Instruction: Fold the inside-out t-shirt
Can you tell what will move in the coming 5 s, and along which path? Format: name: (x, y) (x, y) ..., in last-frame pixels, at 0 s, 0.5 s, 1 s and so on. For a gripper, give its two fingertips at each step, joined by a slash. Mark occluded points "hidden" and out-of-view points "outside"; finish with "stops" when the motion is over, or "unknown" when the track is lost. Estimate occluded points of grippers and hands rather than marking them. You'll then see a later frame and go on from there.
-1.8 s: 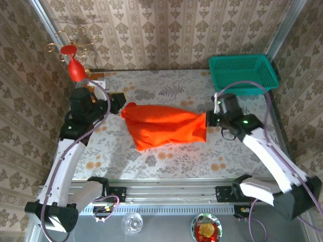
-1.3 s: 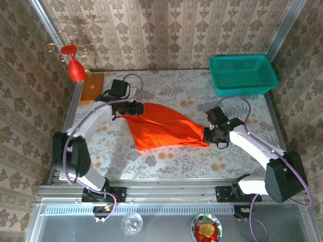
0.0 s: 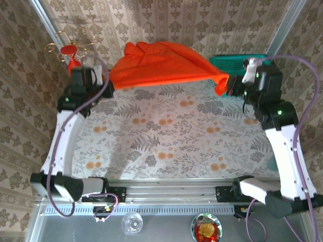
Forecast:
orange t-shirt: (164, 66) (169, 111) (169, 114) (169, 114) (169, 114) (169, 114) (169, 114) (169, 114) (170, 114) (168, 112) (173, 95)
robot's left gripper: (112, 86)/(112, 86) (121, 122)/(128, 120) (137, 102)/(144, 101) (144, 109)/(151, 108) (149, 112)/(154, 111) (149, 105)/(154, 103) (151, 110)/(157, 109) (152, 111)/(153, 111) (148, 102)/(148, 102) (149, 102)/(149, 102) (146, 59)/(146, 59)
robot's right gripper: (230, 78)/(230, 78) (214, 120)/(219, 121) (213, 121)/(219, 122) (213, 123)/(219, 125) (213, 123)/(219, 125) (213, 123)/(219, 125) (213, 124)/(219, 126) (213, 127)/(220, 129) (214, 129)/(221, 133) (213, 125)/(217, 129) (228, 85)/(228, 85)

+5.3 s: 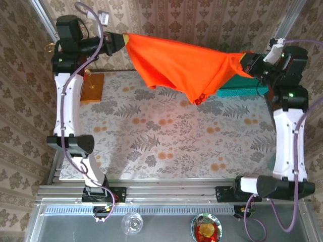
orange t-shirt: (186, 66) (170, 125) (169, 126) (169, 127) (169, 127) (169, 117) (151, 95) (181, 87) (185, 91) (181, 96) (172, 105)
robot's left gripper: (129, 38)/(129, 38) (122, 130)/(123, 130) (118, 134)/(118, 134) (118, 133)/(118, 133) (118, 133)/(118, 133) (118, 121)/(118, 121) (103, 59)/(104, 59) (109, 61)/(109, 61) (98, 55)/(98, 55) (82, 53)/(82, 53) (101, 54)/(101, 54)
robot's right gripper: (243, 57)/(243, 57) (196, 144)/(202, 146) (208, 154)/(217, 157) (209, 149)/(215, 158) (210, 157)/(212, 160) (221, 126)/(221, 126) (231, 82)/(231, 82) (281, 48)/(281, 48) (267, 55)/(267, 55) (300, 53)/(300, 53) (238, 31)/(238, 31)

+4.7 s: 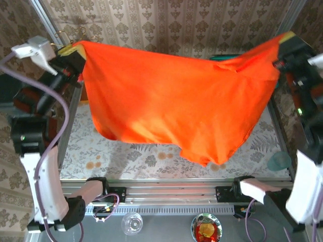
orange t-shirt: (179, 98) (167, 110) (167, 118) (168, 119) (168, 119) (168, 119) (168, 119) (168, 119) (168, 119) (168, 119) (168, 115)
robot's left gripper: (82, 45)/(82, 45) (111, 66)/(112, 66) (116, 69)/(122, 68) (128, 88)/(135, 88) (129, 130)/(134, 130) (116, 148)/(123, 146) (116, 147)/(122, 145) (118, 146)/(123, 145) (120, 146)/(120, 146) stops
robot's right gripper: (289, 33)/(289, 33) (215, 45)/(215, 46) (200, 61)/(207, 65) (191, 87)/(198, 90) (181, 96)/(187, 99) (180, 137)/(187, 138) (185, 142)/(193, 143) (188, 141)/(196, 143) (192, 146)/(200, 148) (202, 163)/(210, 165) (198, 167)/(204, 170)

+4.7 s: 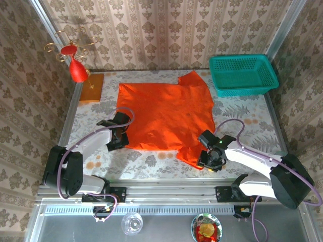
orange t-shirt: (168, 119) (169, 113) (171, 107) (172, 103) (173, 110) (172, 121) (172, 121) (171, 122) (169, 125) (168, 127) (168, 128)
robot's left gripper: (119, 146)/(119, 146) (119, 145)/(119, 145) (118, 127)/(118, 127) (113, 111)/(113, 111) (116, 124)/(116, 124) (116, 145)/(121, 142) (130, 146)/(134, 144) (120, 146)/(124, 143) (112, 148)/(117, 145) (112, 151)/(117, 147) (104, 160)/(109, 155)
robot's right gripper: (200, 166)/(208, 169) (202, 168)/(202, 168) (215, 130)/(215, 130) (228, 109)/(228, 109) (228, 129)/(228, 129) (222, 149)/(228, 153) (210, 142)/(217, 147) (201, 158)/(211, 163) (205, 162)/(213, 166) (208, 177)/(213, 180) (209, 177)/(209, 177)

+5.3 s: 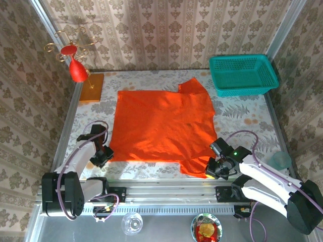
orange t-shirt: (168, 128) (168, 128) (168, 127) (168, 126) (167, 123) (167, 120) stops
robot's left gripper: (104, 164)/(109, 160) (108, 161)/(110, 160) (109, 157)/(109, 156) (107, 154)/(107, 154) (110, 140)/(110, 140) (112, 130)/(112, 130) (112, 132)/(112, 132) (113, 126)/(113, 126) (114, 125)/(117, 123) (116, 131)/(119, 131) (115, 142)/(115, 142)
robot's right gripper: (208, 175)/(208, 175) (208, 175)/(208, 175) (210, 167)/(210, 167) (216, 165)/(216, 165) (212, 140)/(212, 141) (210, 126)/(211, 126) (207, 118)/(207, 118) (207, 118)/(207, 118) (207, 117)/(207, 117) stops

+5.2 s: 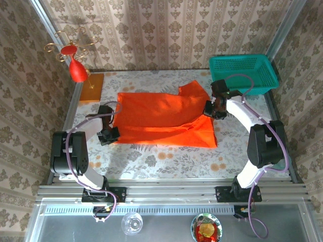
orange t-shirt: (166, 117) (166, 118) (165, 118) (165, 119) (165, 121) (165, 123) (168, 127) (166, 130) (164, 132) stops
robot's left gripper: (114, 142)/(114, 142) (114, 142)/(114, 142) (115, 131)/(115, 131) (114, 140)/(114, 140) (117, 138)/(117, 138) (122, 143)/(123, 143) (123, 146)/(123, 146) (121, 147)/(121, 147) (129, 142)/(130, 142) (132, 139)/(133, 139) (161, 132)/(162, 132)
robot's right gripper: (208, 115)/(208, 115) (205, 114)/(211, 116) (201, 134)/(210, 138) (205, 141)/(214, 147) (207, 138)/(216, 143) (195, 140)/(203, 145) (208, 144)/(217, 150) (205, 143)/(215, 149) (181, 138)/(196, 147) (171, 118)/(182, 126) (189, 124)/(200, 131)

